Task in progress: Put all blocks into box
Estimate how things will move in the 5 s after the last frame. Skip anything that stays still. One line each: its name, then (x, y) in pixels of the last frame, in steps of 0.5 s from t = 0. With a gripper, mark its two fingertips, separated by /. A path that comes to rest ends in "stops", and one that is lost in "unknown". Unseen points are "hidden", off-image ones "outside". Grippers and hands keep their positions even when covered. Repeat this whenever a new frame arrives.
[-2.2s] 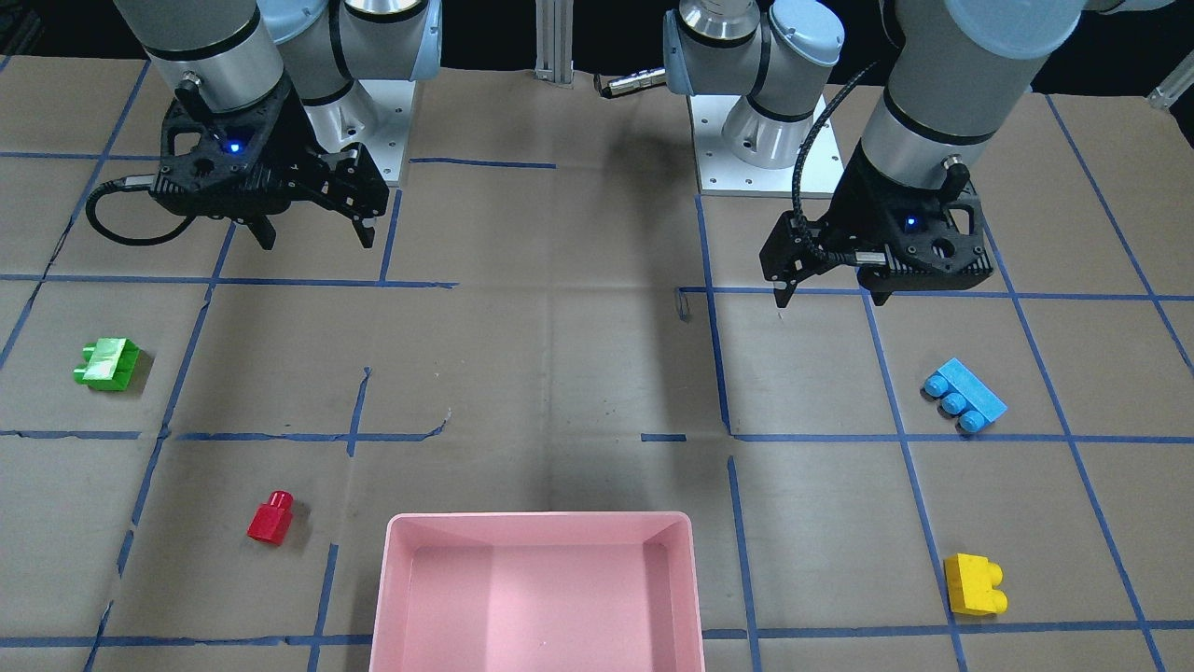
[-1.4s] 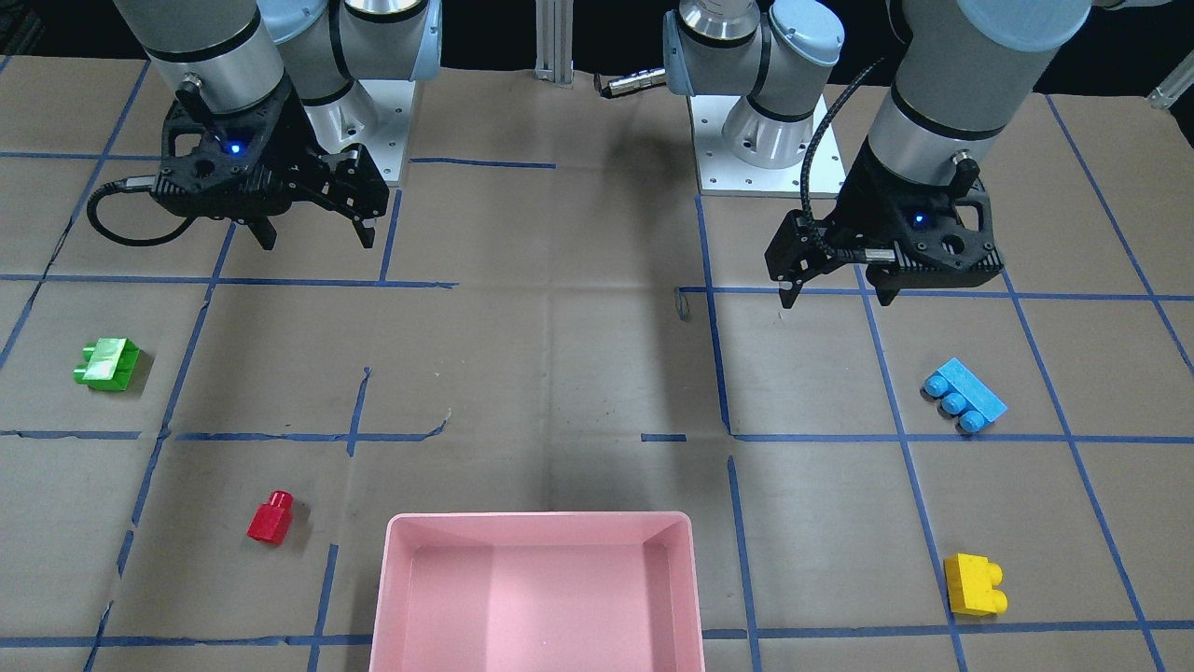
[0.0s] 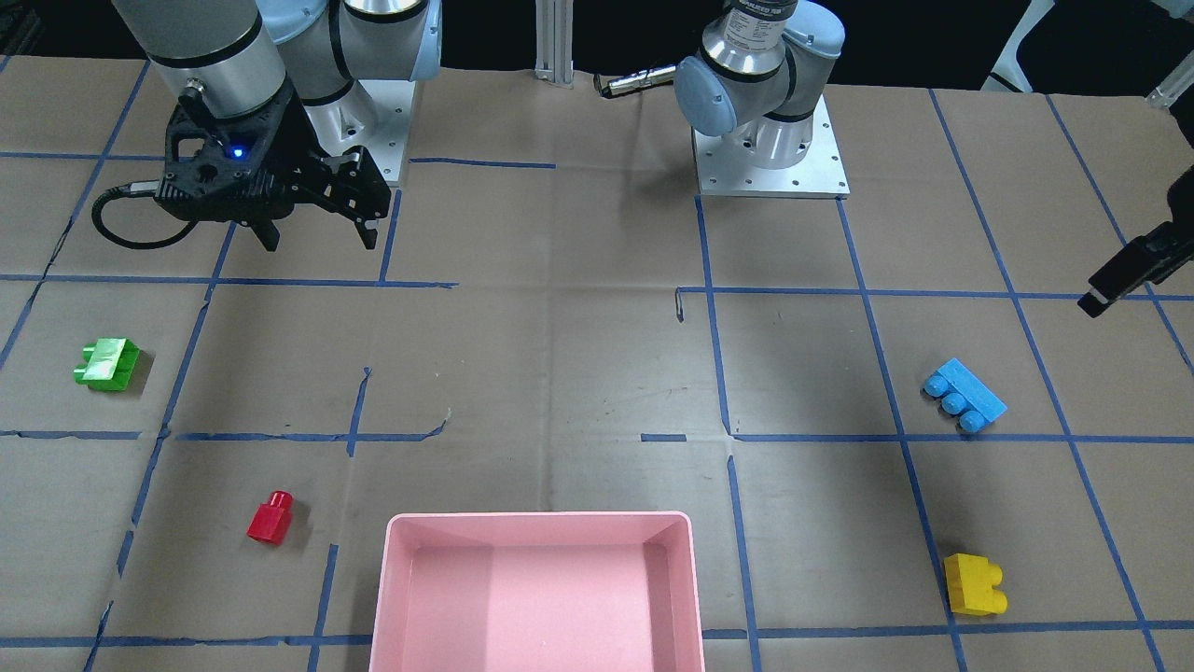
green block: (106, 364) (106, 364) (106, 364) (106, 364) (106, 364) (106, 364) (106, 364) (106, 364) (106, 364) (106, 364) (81, 387)
blue block: (965, 394) (965, 394) (965, 394) (965, 394) (965, 394) (965, 394) (965, 394) (970, 394) (980, 395) (991, 396) (924, 443)
robot's left gripper: (1141, 283)/(1083, 313) (1137, 263)/(1098, 303) (1088, 279)/(1059, 324) (1033, 326)/(1005, 368) (1008, 366)/(980, 406) (996, 393)/(967, 433) (979, 387)/(950, 425) (980, 391)/(954, 426) (972, 397)/(952, 423) (991, 400)/(971, 426) (1043, 421)/(1016, 448)
robot's right gripper: (373, 247)/(284, 248) (305, 258)/(211, 255) (119, 252)/(17, 252) (52, 289)/outside (109, 327)/(32, 326) (121, 345)/(52, 344) (126, 359)/(59, 357) (132, 365)/(66, 363) (137, 362)/(79, 360) (135, 358)/(92, 357) (90, 359)/(44, 357)

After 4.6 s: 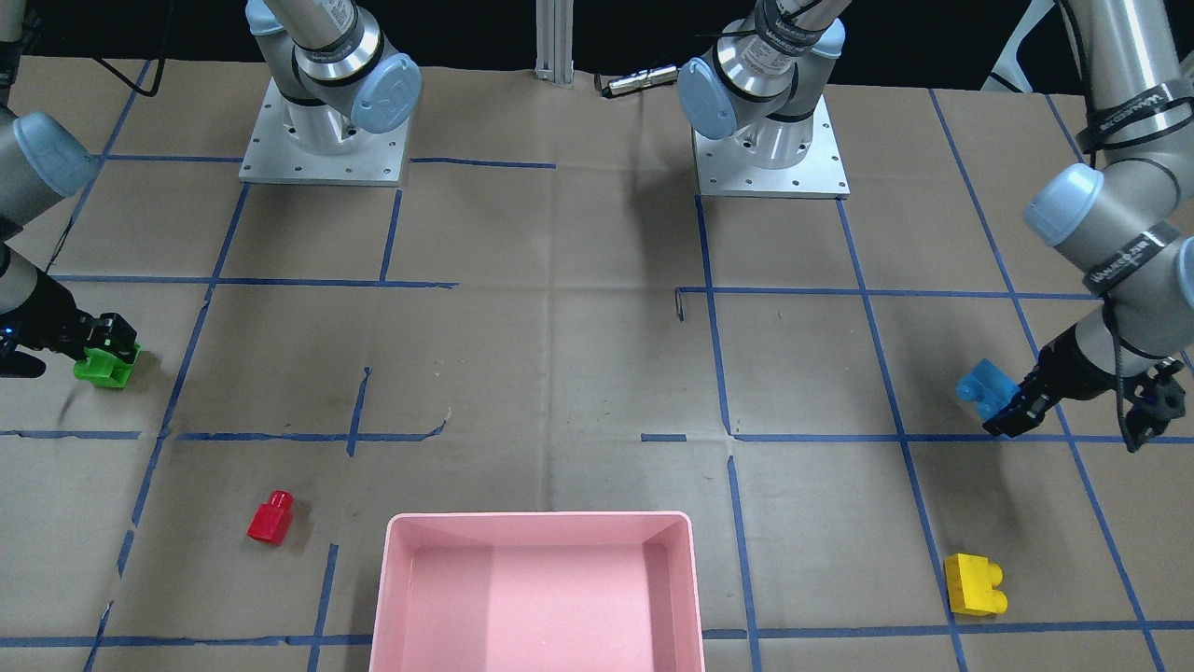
green block: (106, 364) (70, 396) (35, 428) (19, 459) (62, 488) (117, 519) (247, 549) (376, 591) (471, 632) (519, 651) (521, 643)
blue block: (994, 396) (895, 462) (795, 529) (702, 583) (645, 597) hidden hidden (593, 665) stops
robot's left gripper: (1007, 403)/(987, 430) (1044, 435)/(1012, 462) (918, 531)/(863, 547) (724, 601)/(665, 610) (651, 629)/(594, 635) (639, 668)/outside (790, 630)/(691, 651) (1002, 600)/(906, 628) (1124, 582)/(1035, 602) (1111, 585)/(1030, 589) (1034, 594)/(965, 585)
robot's right gripper: (130, 358)/(87, 356) (65, 362)/(16, 360) outside (62, 448)/outside (109, 473)/(44, 491) (157, 506)/(90, 529) (261, 538)/(195, 567) (423, 570)/(365, 605) (524, 615)/(472, 657) (536, 617)/(479, 665) (531, 597)/(454, 659)

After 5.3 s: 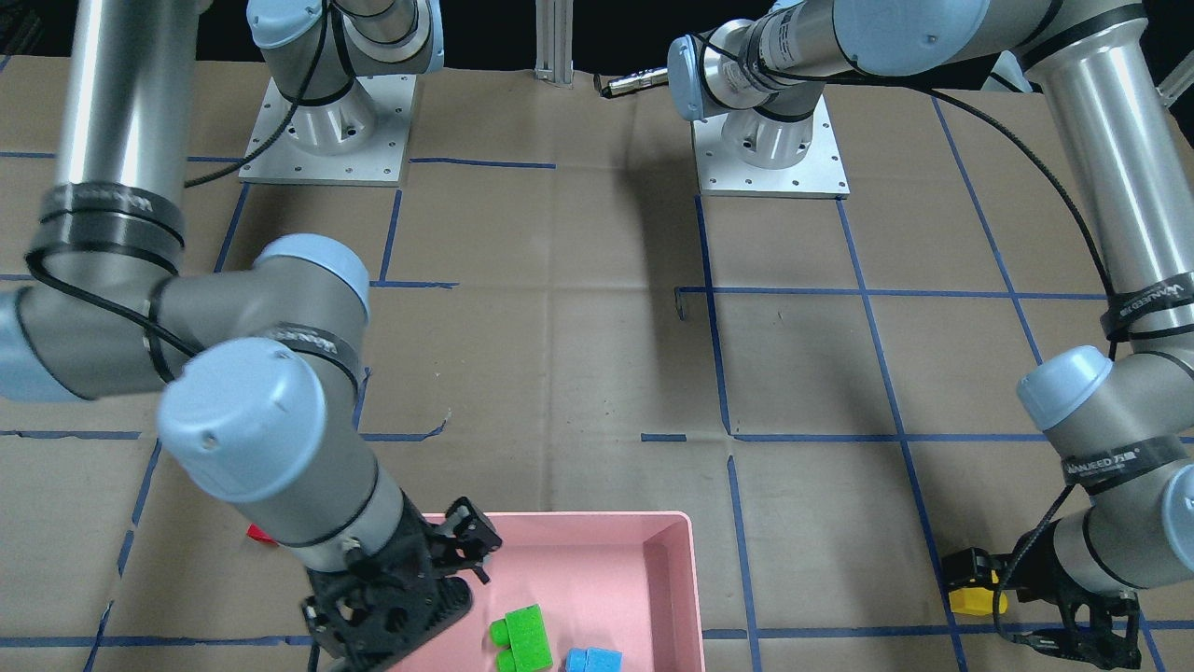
red block: (271, 517) (271, 517) (271, 517) (271, 517) (271, 517) (271, 517) (271, 517) (271, 517) (271, 517) (261, 520) (236, 526)
yellow block: (974, 584) (977, 585) (981, 586) (979, 588) (960, 597) (942, 606) (933, 610) hidden hidden hidden hidden
robot's left gripper: (1010, 592)/(942, 581) (1008, 595)/(940, 581) (1011, 599)/(947, 586) (1011, 600)/(963, 590) (1061, 613)/(1008, 607) (1029, 617)/(972, 624) (797, 622)/(738, 643) (647, 665)/outside (636, 667)/outside (711, 642)/(617, 665) (862, 549)/(770, 566)
robot's right gripper: (444, 569)/(353, 627) (309, 558)/(203, 599) (287, 512)/(194, 529) (277, 492)/(199, 488) (303, 503)/(233, 496) (310, 510)/(241, 504) (306, 515)/(241, 509) (301, 514)/(254, 510) (304, 516)/(257, 511) (298, 515)/(266, 512) (271, 518)/(243, 517)

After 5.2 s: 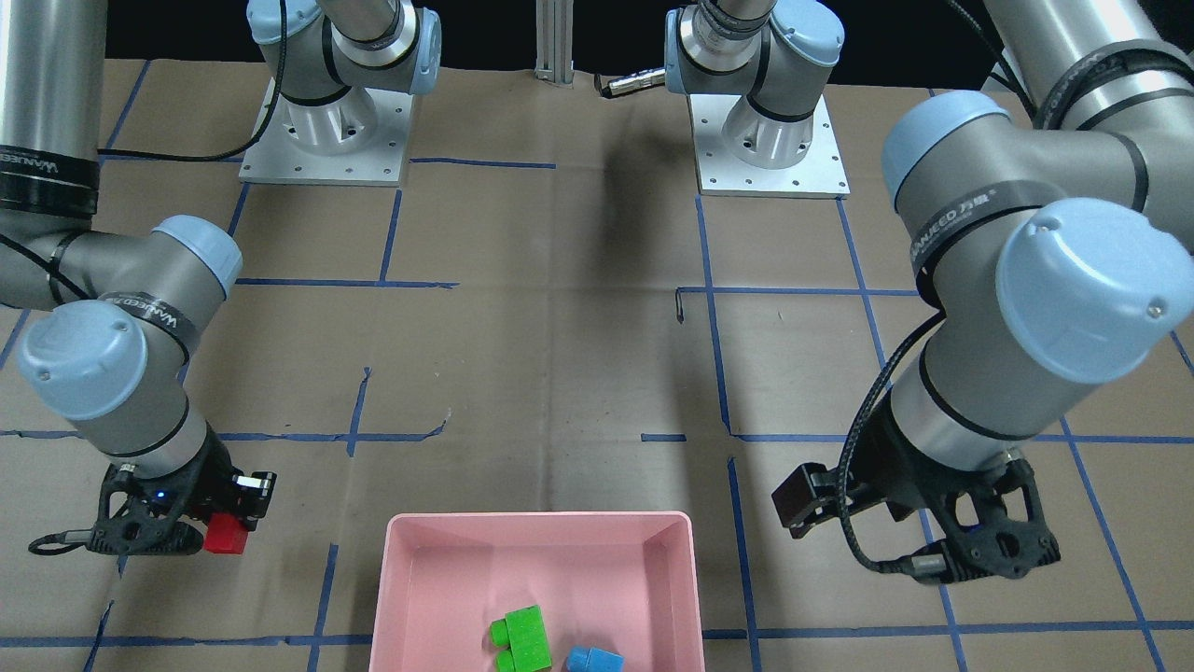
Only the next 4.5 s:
red block: (228, 528) (217, 550) (385, 557) (559, 563) (642, 568) stops
robot's left gripper: (884, 510)/(793, 525) (884, 393)/(796, 401) (880, 321)/(793, 328) (868, 305)/(780, 309) (859, 304)/(771, 300) (866, 308)/(777, 302) stops
robot's right gripper: (254, 524)/(223, 524) (299, 555)/(262, 562) (500, 582)/(467, 595) (564, 605)/(519, 628) (568, 593)/(486, 631) (467, 540)/(373, 570) (392, 356)/(292, 374) (394, 248)/(303, 262) (397, 232)/(308, 245) (397, 239)/(309, 245)

